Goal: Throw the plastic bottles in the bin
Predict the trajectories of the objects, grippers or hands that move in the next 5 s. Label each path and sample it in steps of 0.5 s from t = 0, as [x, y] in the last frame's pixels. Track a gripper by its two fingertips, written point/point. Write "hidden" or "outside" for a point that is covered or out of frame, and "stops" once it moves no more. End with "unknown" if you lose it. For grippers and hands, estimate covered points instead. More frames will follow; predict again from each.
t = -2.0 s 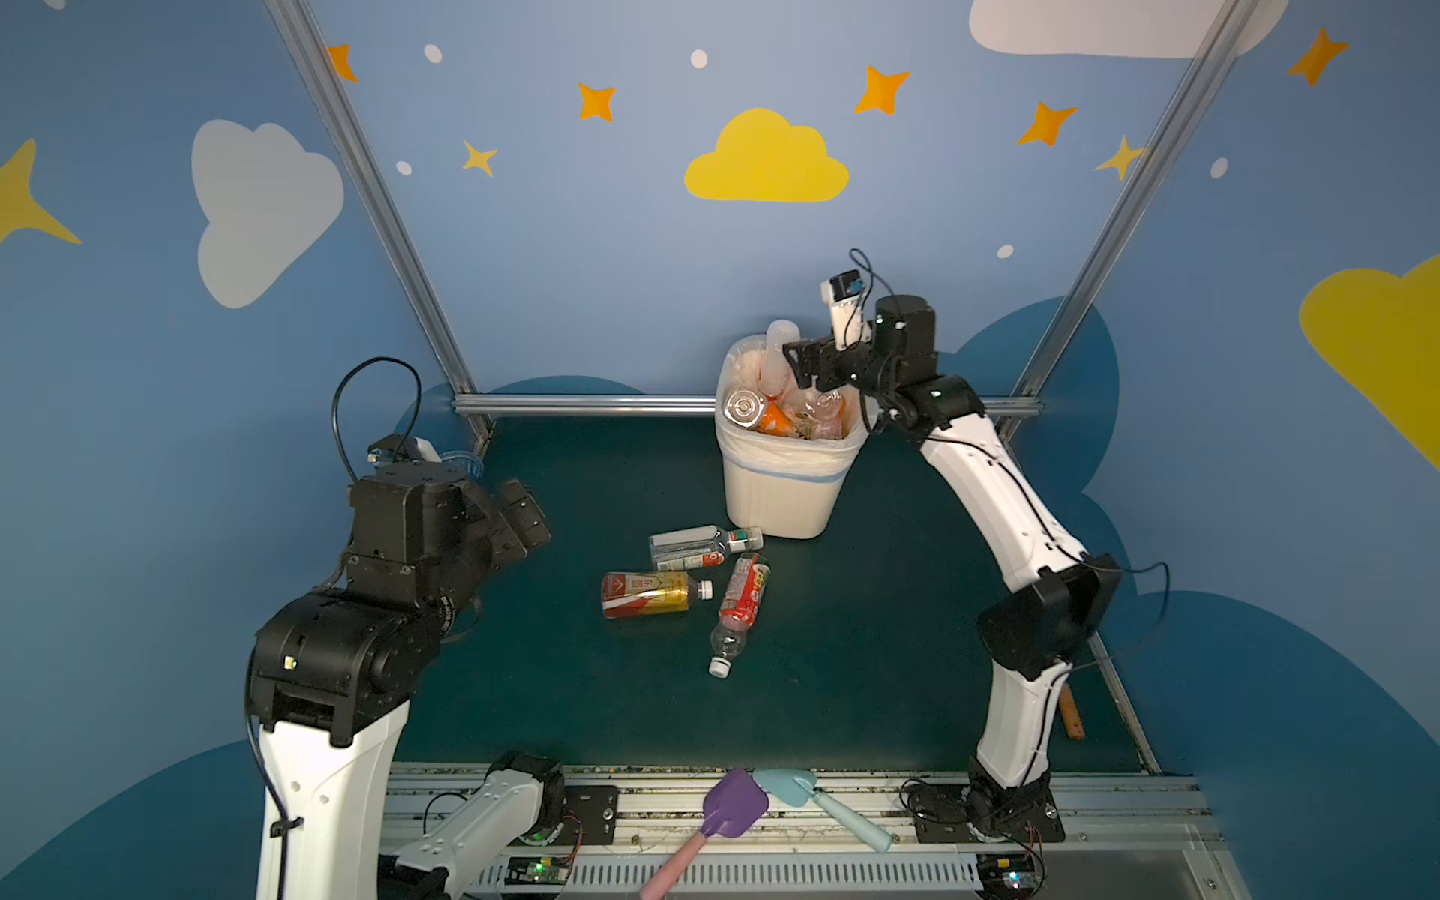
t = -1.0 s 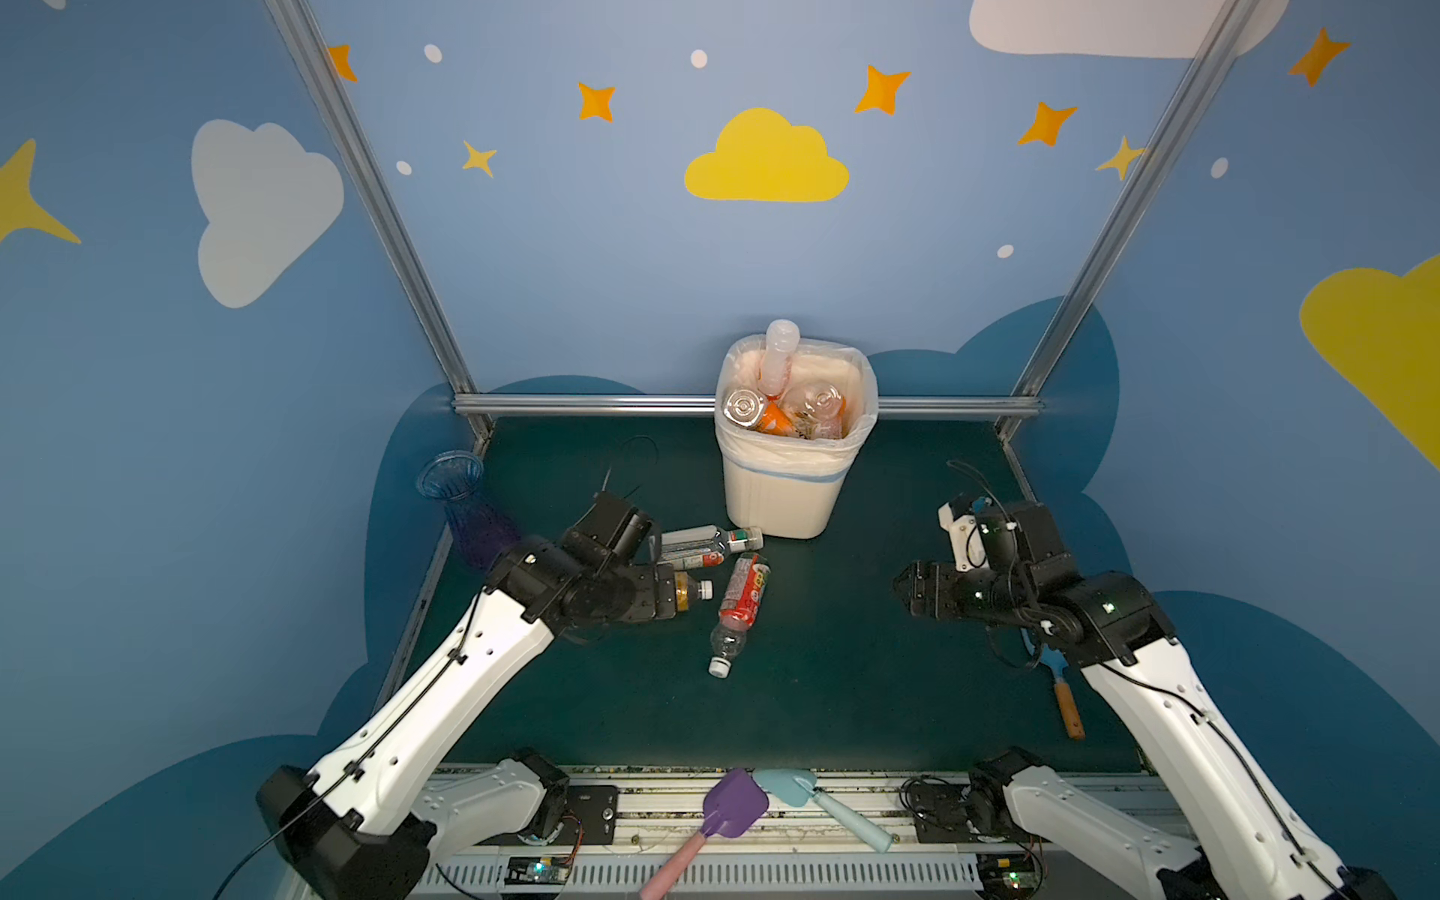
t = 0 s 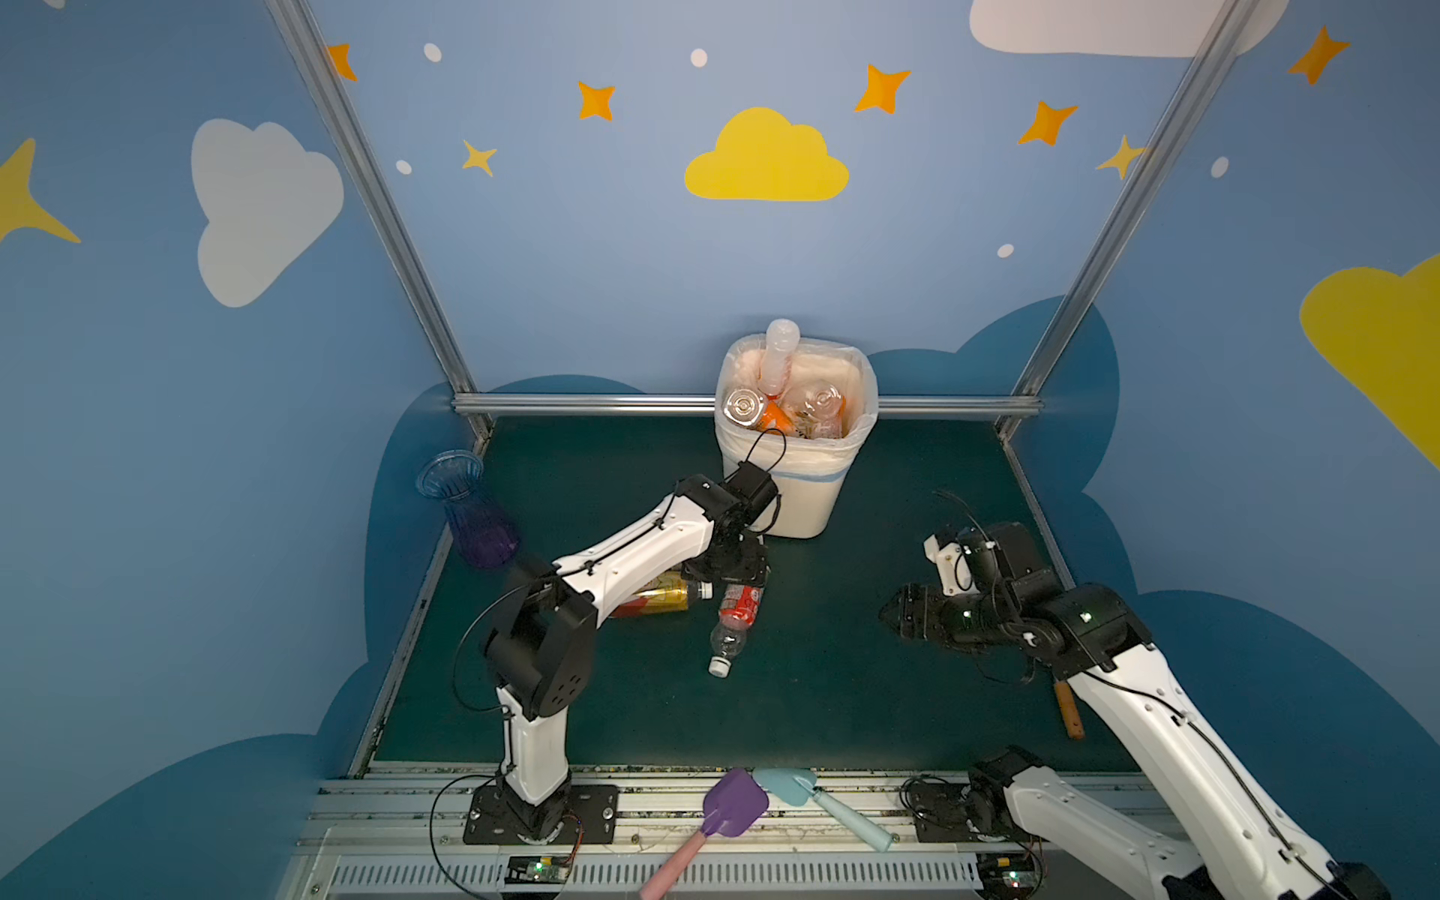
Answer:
red-labelled plastic bottle: [738, 612] [738, 612] [738, 612] [741, 611] [751, 579] [776, 427] [831, 295] [843, 389] [859, 392] [881, 395] [882, 396]
left gripper: [727, 578]/[763, 580] [732, 578]/[775, 581] [736, 578]/[778, 585] [738, 574]/[776, 581] [741, 537]/[777, 544] [785, 387]/[796, 406] [818, 290]/[857, 287] [796, 320]/[819, 318] [749, 364]/[745, 426] [646, 456]/[651, 511] [608, 481]/[616, 538]
right gripper: [891, 592]/[896, 637] [891, 592]/[895, 635] [898, 595]/[901, 640] [901, 599]/[905, 644] [911, 600]/[916, 645] [909, 588]/[913, 633] [904, 571]/[911, 618] [897, 560]/[904, 605] [893, 486]/[908, 533] [963, 381]/[964, 428] [937, 370]/[953, 406]

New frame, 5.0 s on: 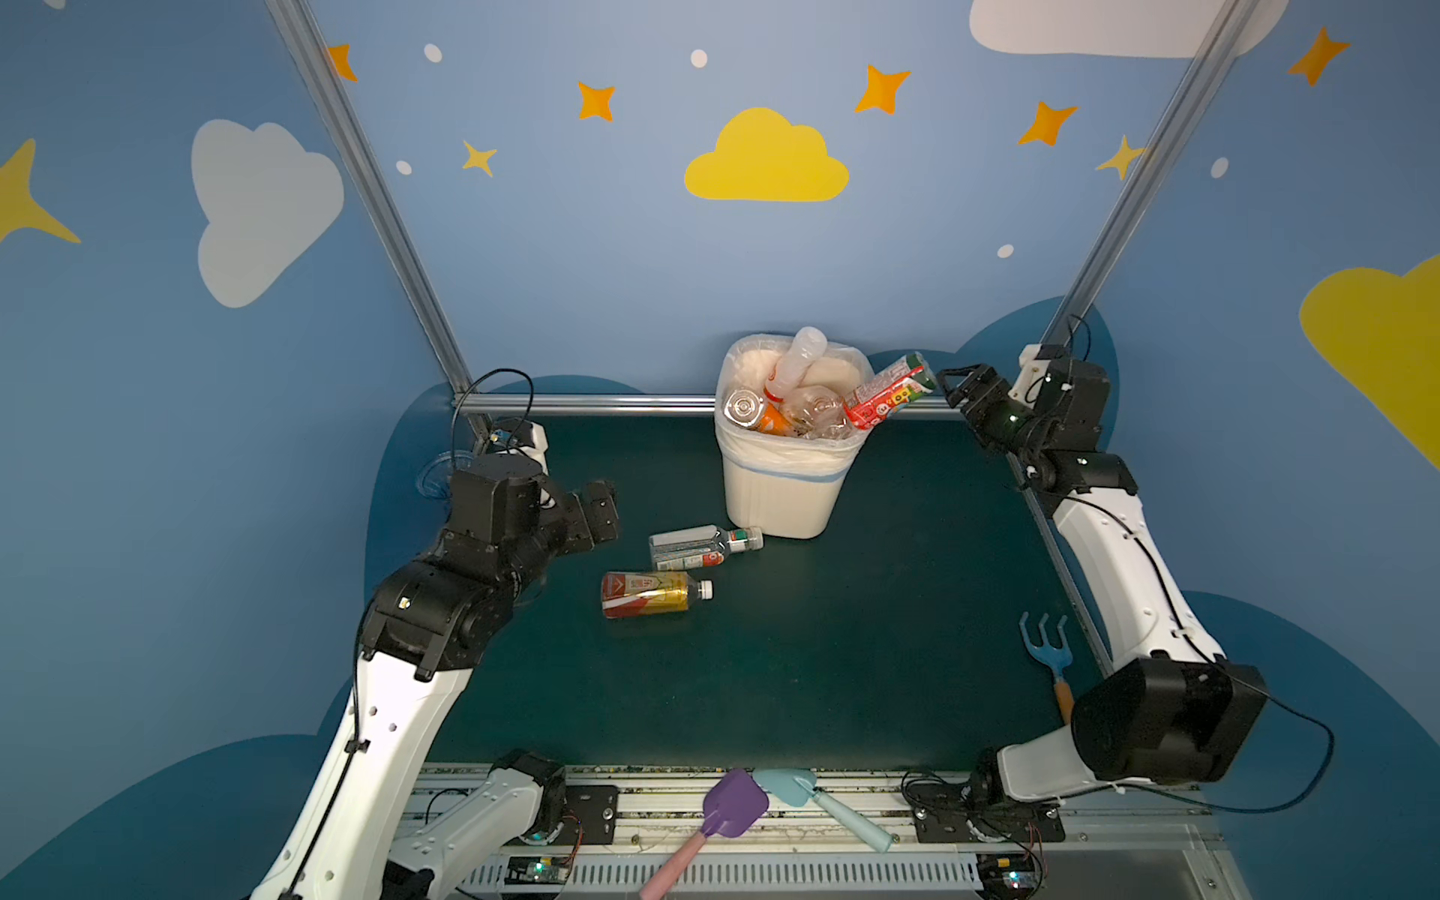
red-labelled plastic bottle: [882, 396] [878, 391] [821, 385] [904, 281] [844, 387] [828, 425] stops
left gripper: [608, 481]/[616, 538] [608, 481]/[616, 538] [598, 484]/[608, 540] [596, 484]/[605, 540] [596, 484]/[605, 540] [596, 490]/[608, 547] [626, 531]/[631, 582] [634, 571]/[639, 607] [623, 574]/[621, 619] [628, 571]/[623, 619] [639, 567]/[632, 614]
right gripper: [940, 371]/[956, 407] [886, 351]/[907, 389] [826, 355]/[850, 391] [886, 274]/[904, 337] [844, 310]/[853, 358] [911, 319]/[920, 376] [890, 463]/[908, 508] [853, 569]/[880, 607] [808, 587]/[839, 621] [810, 580]/[842, 617] [814, 571]/[848, 607]

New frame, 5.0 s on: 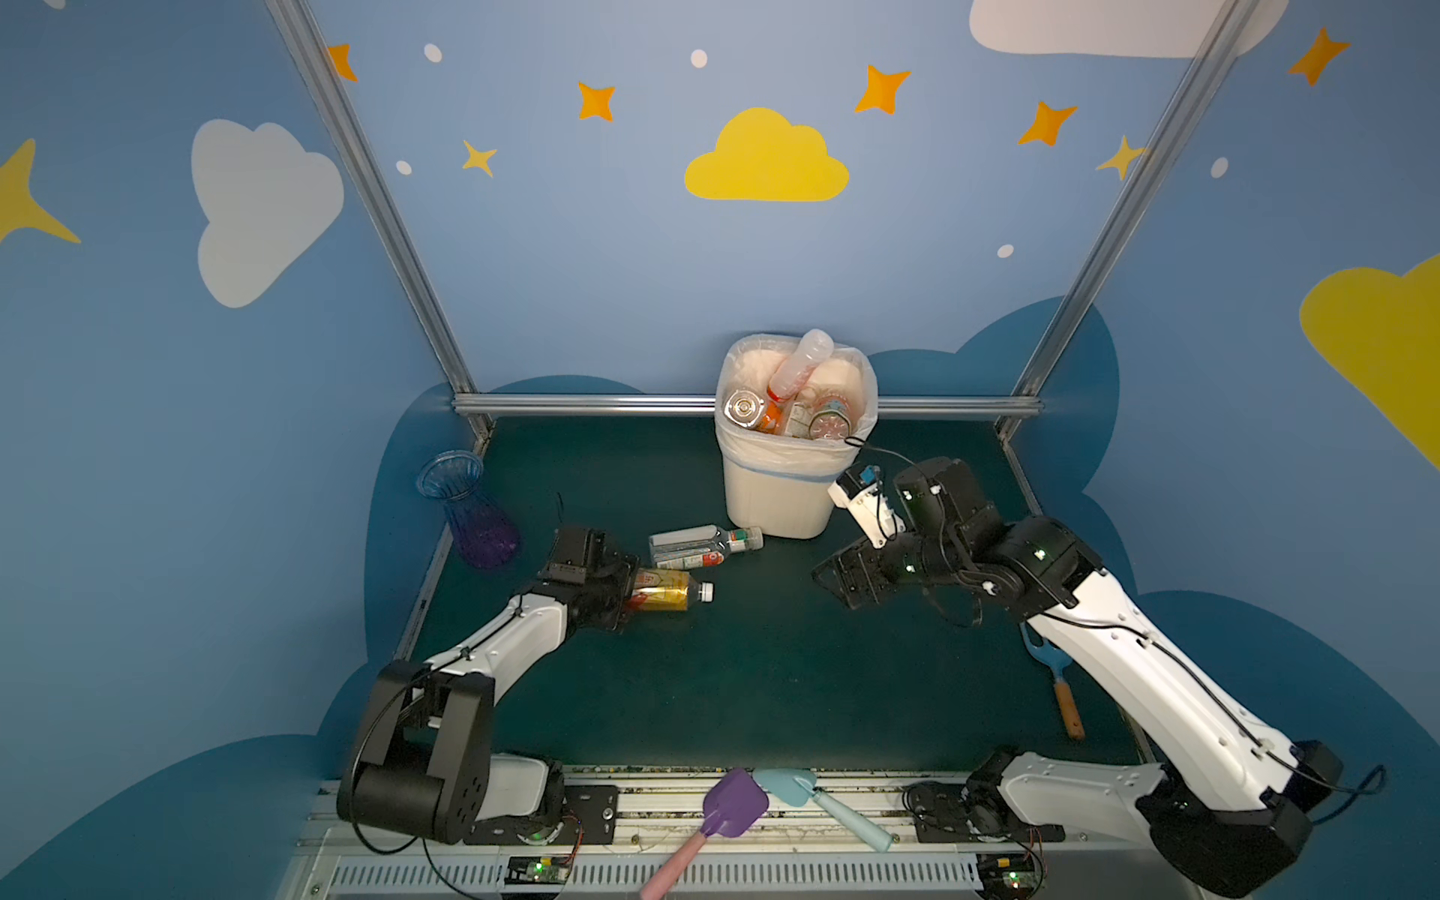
gold and red plastic bottle: [652, 589] [648, 583] [644, 576] [592, 463] [679, 338] [752, 330] [762, 344] stops
left gripper: [639, 567]/[632, 614] [631, 559]/[622, 603] [623, 551]/[612, 592] [580, 441]/[567, 475] [688, 324]/[677, 367] [769, 317]/[765, 364] [724, 295]/[723, 358] [632, 431]/[645, 480] [597, 534]/[616, 578] [592, 553]/[610, 598] [580, 544]/[601, 589]
right gripper: [814, 571]/[848, 607] [825, 564]/[856, 601] [835, 556]/[864, 594] [853, 535]/[878, 583] [862, 519]/[882, 567] [868, 507]/[888, 555] [868, 508]/[891, 555] [798, 544]/[830, 581] [704, 567]/[732, 600] [634, 547]/[662, 574] [659, 526]/[684, 553]

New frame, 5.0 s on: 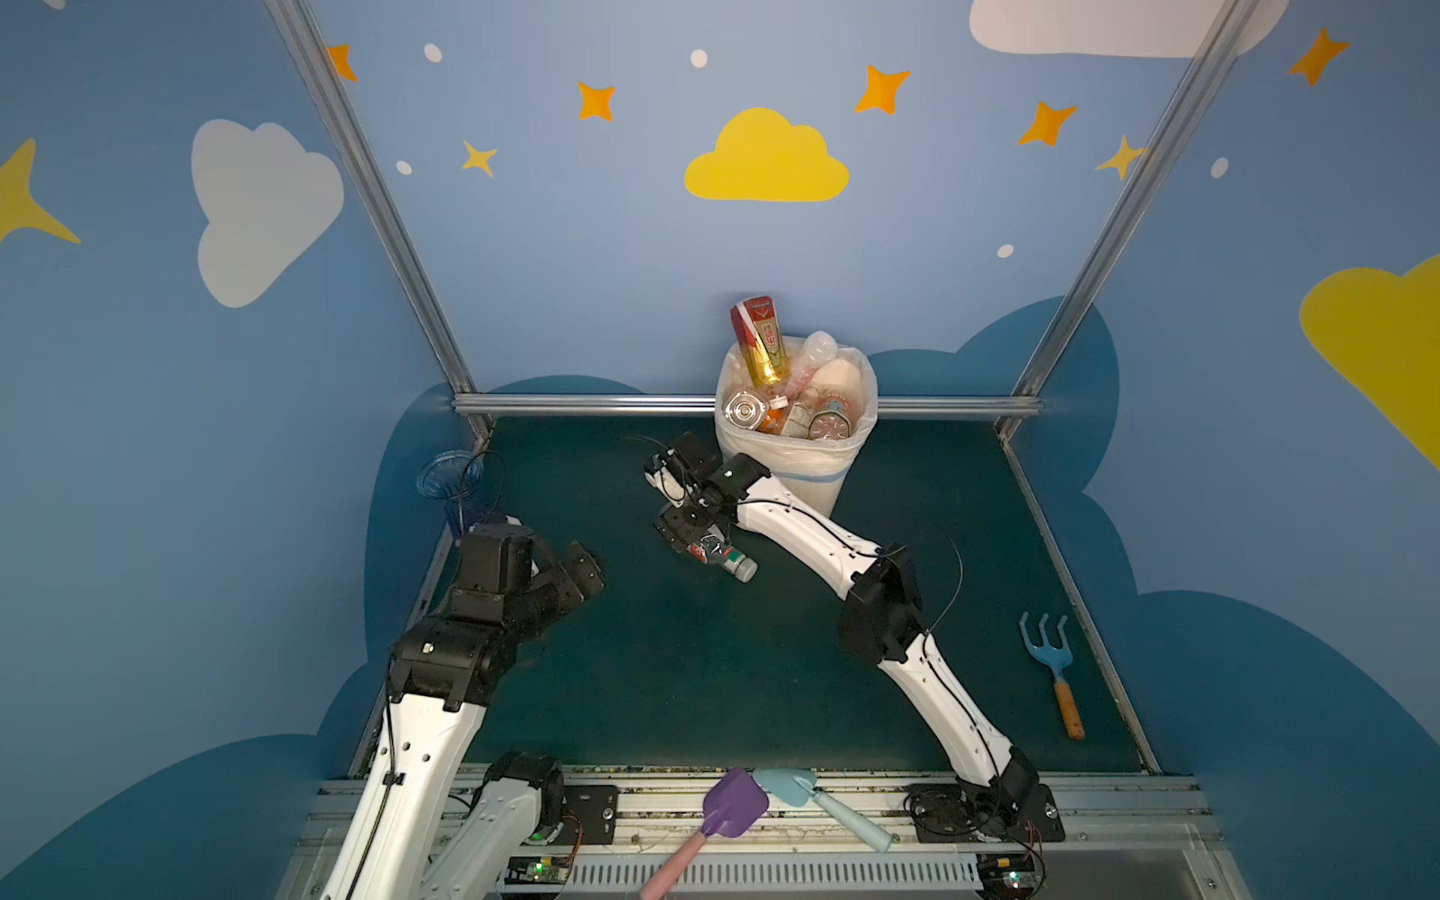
clear square plastic bottle: [704, 538] [704, 542] [704, 542] [700, 551] [695, 569] [730, 436] [765, 337] [790, 372] stops
left gripper: [580, 544]/[601, 589] [574, 542]/[596, 587] [565, 544]/[590, 589] [560, 549]/[585, 594] [558, 562]/[583, 607] [563, 553]/[588, 596] [567, 540]/[592, 584] [568, 524]/[592, 569] [573, 520]/[596, 565] [573, 516]/[593, 563] [568, 524]/[579, 568]
right gripper: [659, 526]/[684, 553] [655, 531]/[682, 553] [657, 531]/[682, 556] [648, 542]/[675, 565] [652, 556]/[677, 578] [692, 425]/[721, 470] [729, 321]/[757, 380] [768, 322]/[783, 371] [875, 300]/[884, 367] [935, 452]/[932, 501] [958, 509]/[947, 553]

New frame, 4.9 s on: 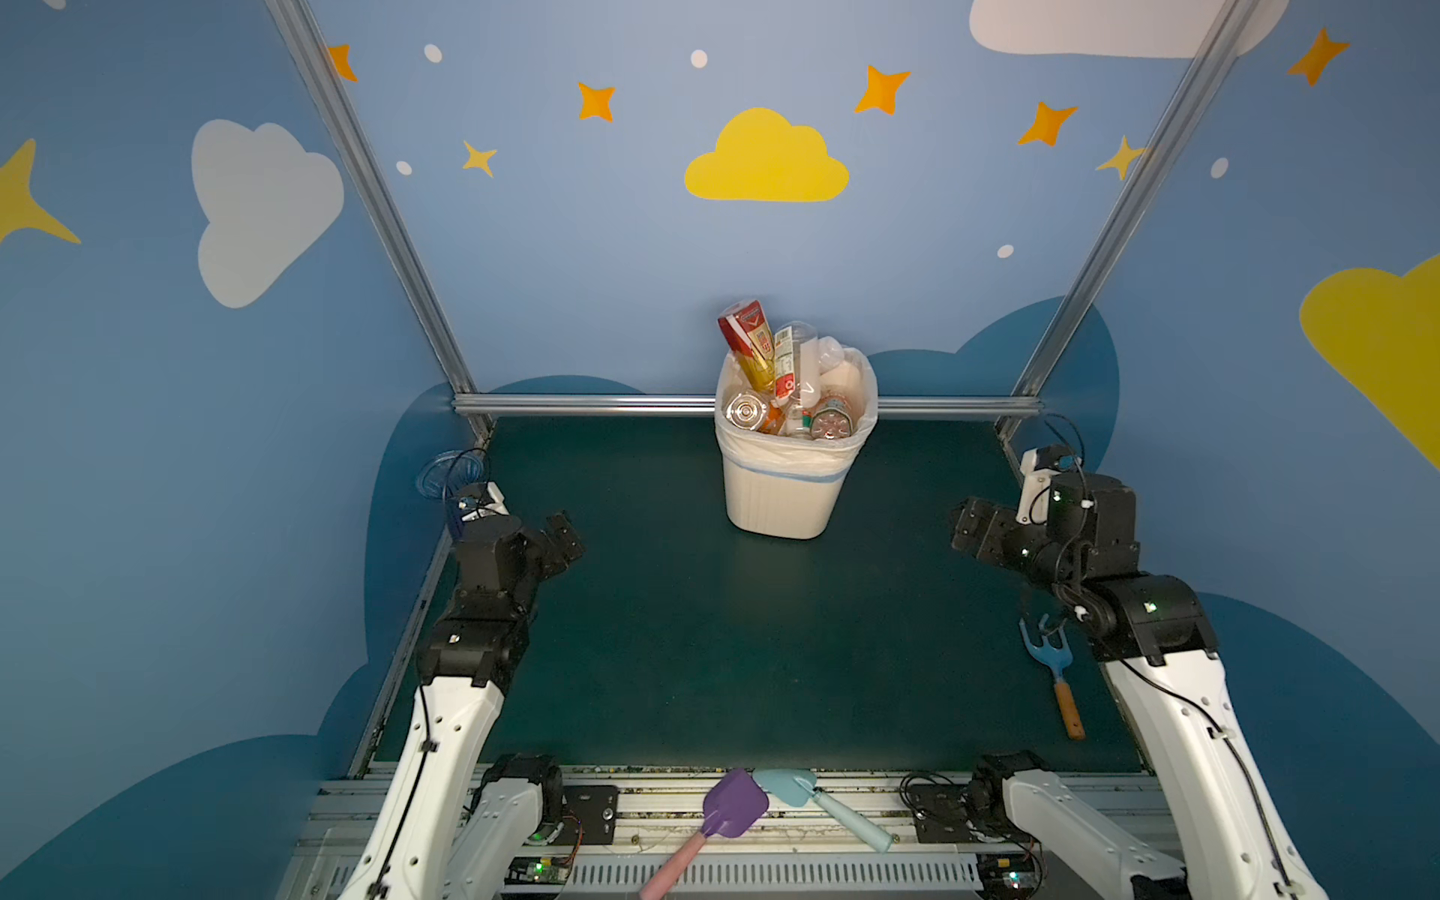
left gripper: [565, 513]/[578, 558] [576, 556]/[583, 594] [590, 549]/[595, 585] [599, 549]/[604, 583] stops
right gripper: [963, 502]/[952, 547] [945, 529]/[936, 569] [947, 543]/[936, 580] [939, 554]/[930, 587] [917, 562]/[914, 596] [914, 549]/[916, 585] stops

